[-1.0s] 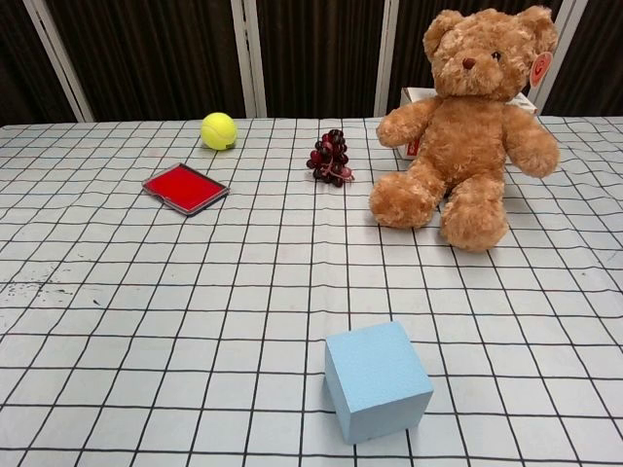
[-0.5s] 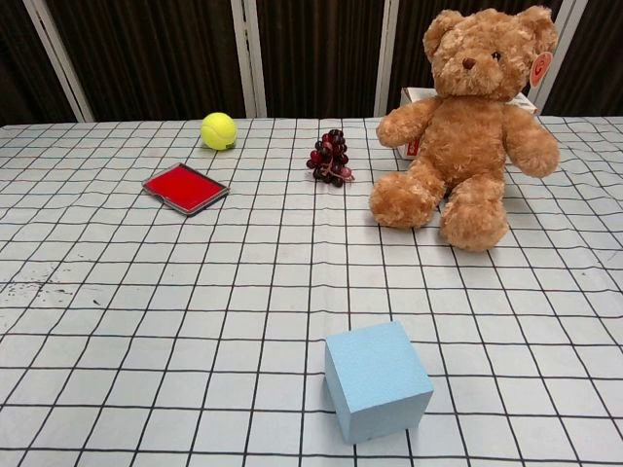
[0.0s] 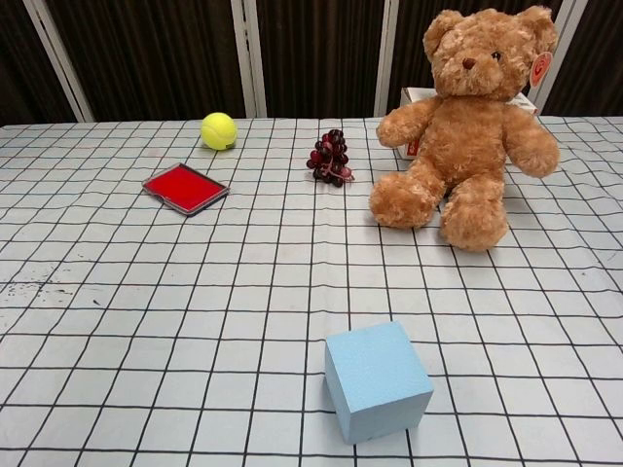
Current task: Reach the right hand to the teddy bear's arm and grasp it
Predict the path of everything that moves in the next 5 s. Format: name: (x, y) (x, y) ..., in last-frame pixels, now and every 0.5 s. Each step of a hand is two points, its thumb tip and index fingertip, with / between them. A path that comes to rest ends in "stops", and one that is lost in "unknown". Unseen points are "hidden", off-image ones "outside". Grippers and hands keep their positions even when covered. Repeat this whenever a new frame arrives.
black robot hand with orange fingertips: outside outside (596, 159)/(587, 146) (543, 159)/(543, 140) (517, 156)/(523, 137) (520, 155)/(528, 139) (519, 152)/(528, 137) (515, 154)/(524, 138) (513, 155)/(521, 138) (509, 153)/(517, 135) (509, 151)/(517, 133)

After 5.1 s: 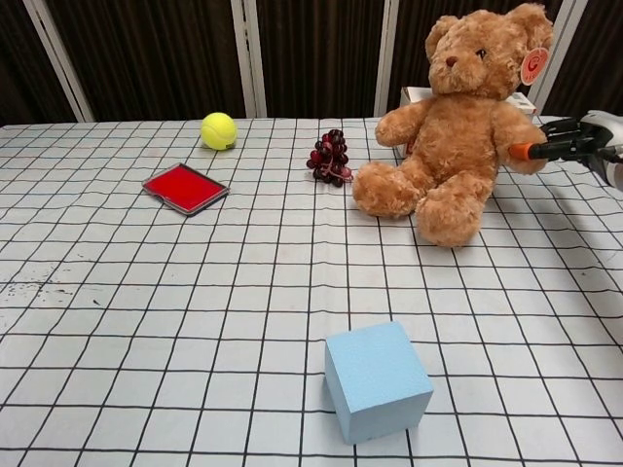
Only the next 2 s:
black robot hand with orange fingertips: (510, 151)/(518, 133) (512, 162)/(522, 143) (539, 151)/(545, 130) (575, 154)/(574, 130) outside

